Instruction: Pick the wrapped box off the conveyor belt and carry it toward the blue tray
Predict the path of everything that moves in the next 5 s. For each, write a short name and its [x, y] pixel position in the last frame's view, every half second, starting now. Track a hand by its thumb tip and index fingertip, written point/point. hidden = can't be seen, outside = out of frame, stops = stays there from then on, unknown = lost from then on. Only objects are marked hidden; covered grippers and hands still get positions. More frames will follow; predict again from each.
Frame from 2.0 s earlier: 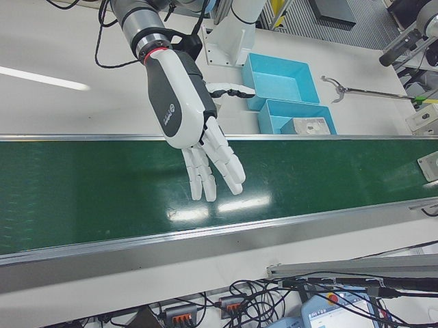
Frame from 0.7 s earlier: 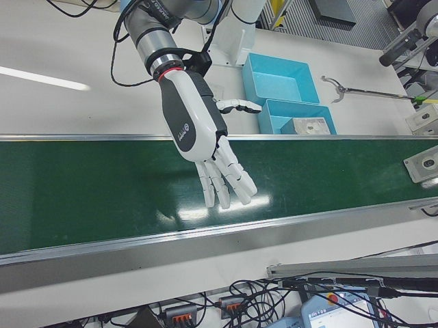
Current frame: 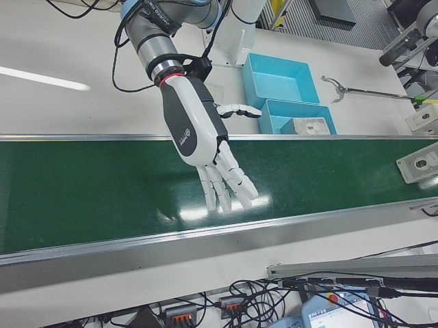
plastic-wrapped white box: [424, 162] [420, 162] [416, 162] [412, 162] [407, 163] [402, 163] [396, 163] [391, 163] [386, 163] [379, 164] [373, 164]

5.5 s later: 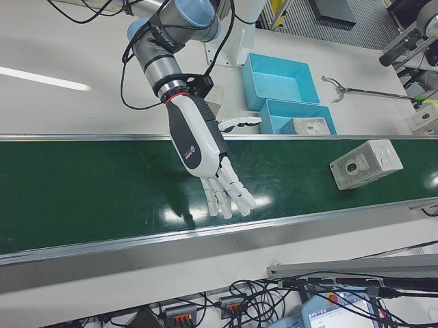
plastic-wrapped white box: [366, 165] [357, 165] [349, 165] [342, 165] [334, 166] [325, 166] [316, 166] [305, 167] [293, 167] [285, 167] [276, 167]
white five-fingered robot hand: [261, 120]/[254, 206] [261, 120]/[254, 206] [262, 121]/[256, 206] [263, 122]/[257, 206] [264, 123]/[260, 206] [266, 125]/[263, 205] [267, 127]/[265, 205] [267, 129]/[265, 207] [266, 132]/[265, 208] [264, 134]/[266, 209] [261, 136]/[267, 210]

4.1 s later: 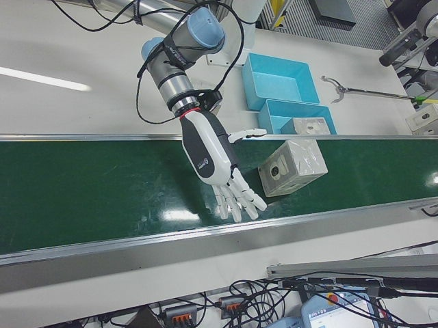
plastic-wrapped white box: [292, 167] [284, 167] [275, 167] [267, 166] [264, 164] [275, 142] [287, 120] [306, 100] [325, 79] [326, 70] [325, 66]
white five-fingered robot hand: [266, 132]/[265, 208] [263, 134]/[266, 209] [260, 136]/[267, 210] [257, 138]/[268, 206] [255, 138]/[268, 185] [275, 116]/[278, 165] [295, 94]/[289, 144] [313, 74]/[312, 122] [331, 53]/[334, 101] [332, 46]/[335, 89] [330, 43]/[334, 84]

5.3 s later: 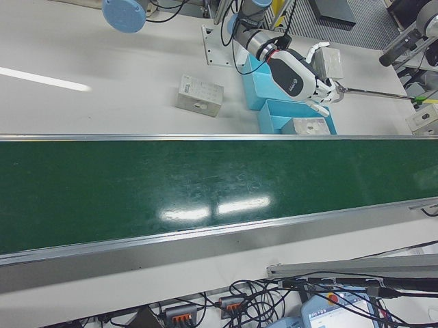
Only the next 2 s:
plastic-wrapped white box: [325, 66] [310, 88] [295, 109] [289, 117] [288, 116]
white five-fingered robot hand: [329, 44]/[335, 84] [330, 49]/[341, 90] [331, 54]/[347, 95] [331, 57]/[350, 98] [331, 57]/[350, 98]

